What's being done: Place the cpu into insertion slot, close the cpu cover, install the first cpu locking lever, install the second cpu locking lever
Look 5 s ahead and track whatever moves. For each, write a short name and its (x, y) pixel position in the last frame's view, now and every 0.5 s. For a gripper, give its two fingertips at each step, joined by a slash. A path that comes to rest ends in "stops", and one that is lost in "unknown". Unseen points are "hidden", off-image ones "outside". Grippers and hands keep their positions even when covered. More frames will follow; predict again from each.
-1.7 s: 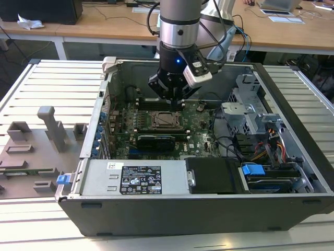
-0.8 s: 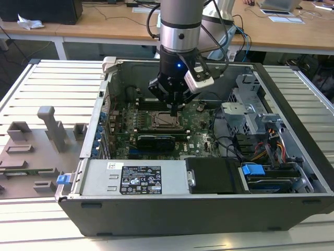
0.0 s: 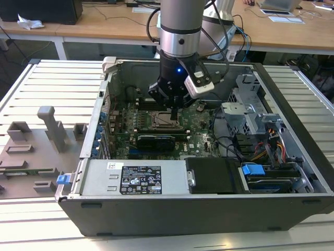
gripper: (174, 119)/(174, 119) (174, 122)/(174, 122) (174, 123)/(174, 123) (174, 121)/(173, 121) (173, 117)/(173, 117) (173, 116)/(173, 116) (173, 119)/(172, 119) (172, 121)/(172, 121) (168, 122)/(168, 122) (162, 125)/(162, 125) (158, 128)/(157, 128)

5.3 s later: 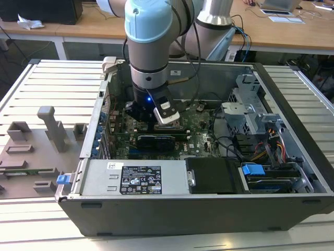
gripper: (152, 129)/(152, 129) (150, 128)/(150, 128) (150, 127)/(150, 127) (150, 127)/(150, 127) (150, 126)/(150, 126) (150, 127)/(150, 127) (150, 121)/(150, 121) (155, 121)/(154, 121) (158, 121)/(158, 121) (163, 121)/(162, 121) (167, 121)/(167, 121)

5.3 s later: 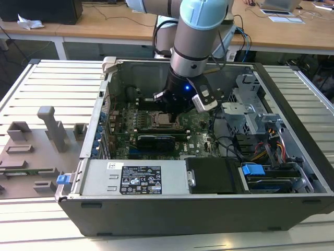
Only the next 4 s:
gripper: (172, 121)/(172, 121) (173, 121)/(173, 121) (174, 118)/(173, 118) (174, 115)/(174, 115) (175, 111)/(174, 111) (175, 108)/(175, 108) (175, 106)/(175, 106) (176, 100)/(176, 100) (176, 98)/(176, 98)

